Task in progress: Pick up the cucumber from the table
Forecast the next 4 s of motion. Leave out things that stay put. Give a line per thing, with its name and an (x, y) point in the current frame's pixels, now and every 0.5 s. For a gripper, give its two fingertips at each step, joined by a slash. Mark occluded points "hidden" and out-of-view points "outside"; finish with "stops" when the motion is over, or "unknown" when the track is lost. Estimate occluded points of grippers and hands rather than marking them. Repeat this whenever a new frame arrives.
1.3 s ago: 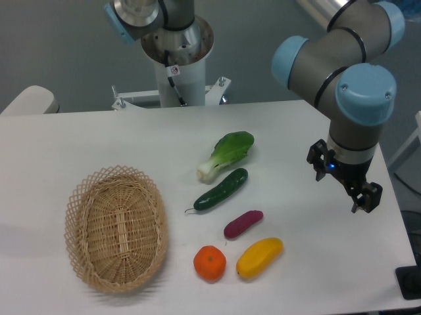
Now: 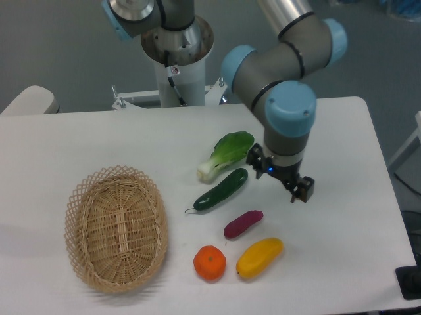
dark green cucumber: (222, 190) (222, 190) (222, 190) (222, 190) (222, 190) (223, 190) (232, 193) (275, 196) (315, 186)
gripper: (291, 198)/(259, 176) (259, 204)/(228, 186) (232, 202)/(206, 181) (221, 206)/(197, 185) (221, 208)/(197, 187) (217, 203)/(208, 195) (222, 205)/(217, 201) (267, 211)/(261, 206) (314, 196)/(307, 189)

